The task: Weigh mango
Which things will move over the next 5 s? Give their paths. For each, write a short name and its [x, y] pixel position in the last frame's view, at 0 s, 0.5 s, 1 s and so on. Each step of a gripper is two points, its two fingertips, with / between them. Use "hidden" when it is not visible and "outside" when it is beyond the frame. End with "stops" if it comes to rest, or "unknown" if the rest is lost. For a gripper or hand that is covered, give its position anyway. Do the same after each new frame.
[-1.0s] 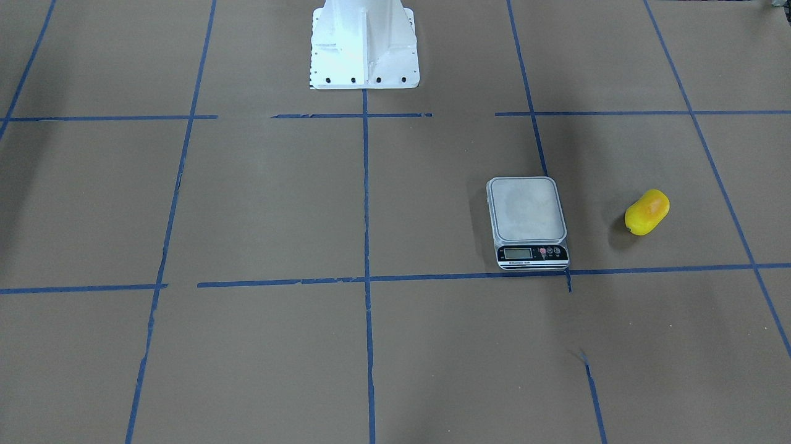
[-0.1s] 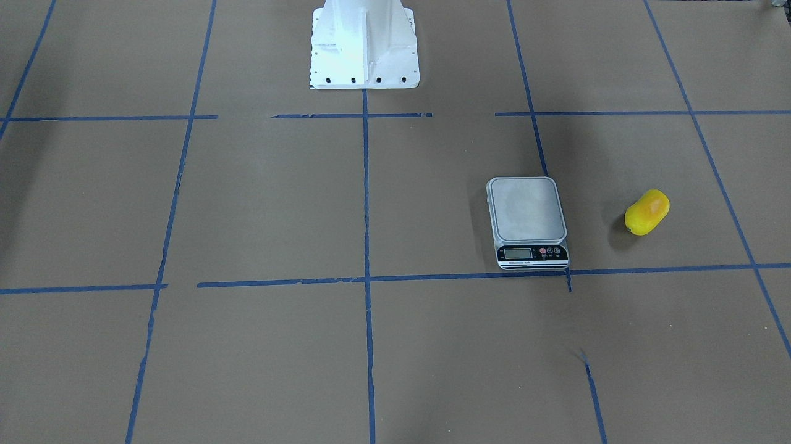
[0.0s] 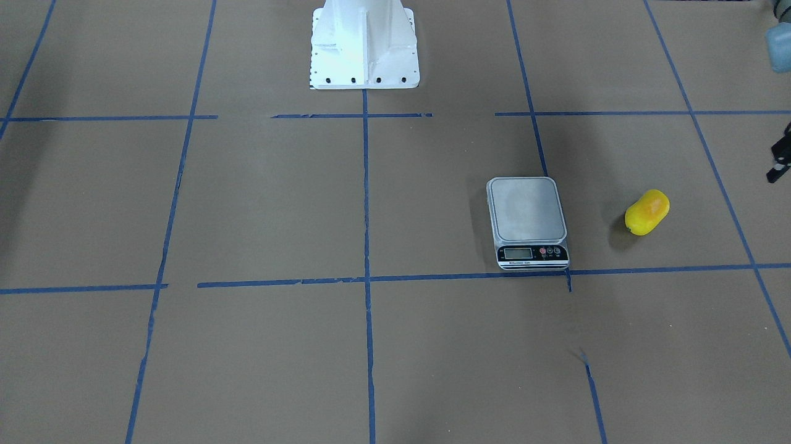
yellow mango: [646, 212] [646, 212] [646, 212] [654, 216] [654, 213] [658, 215] [661, 217] [652, 199] [632, 169] [549, 196] [534, 204]
robot's left gripper: outside/[770, 182] [700, 222]/[652, 206] [678, 230]/[633, 213] [683, 230]/[639, 215] [672, 225]/[632, 209] [675, 223]/[634, 210] [676, 219]/[640, 209] [661, 209]/[635, 202] [638, 170]/[609, 165] [555, 192]/[527, 190] [533, 210]/[506, 208]

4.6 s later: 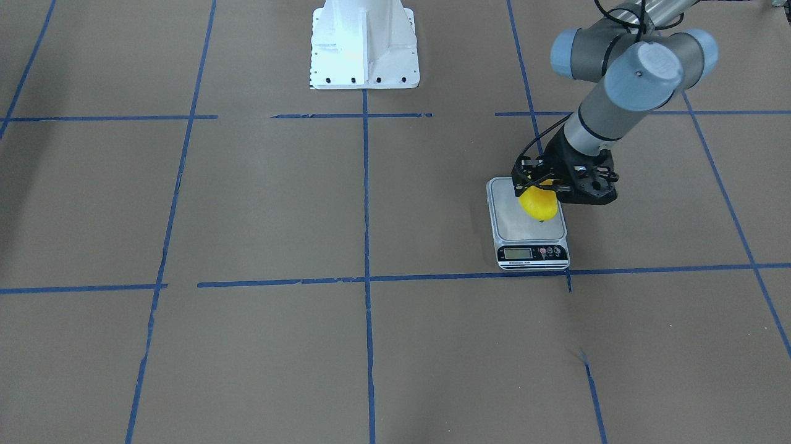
yellow mango: [538, 200] [533, 205] [529, 209] stops
robot's left gripper: [546, 196]/[518, 194] [534, 210]/[507, 208] [543, 212]/[508, 208] [576, 212]/[533, 206] [690, 191]/[642, 183] outside/[769, 161] outside outside outside stops

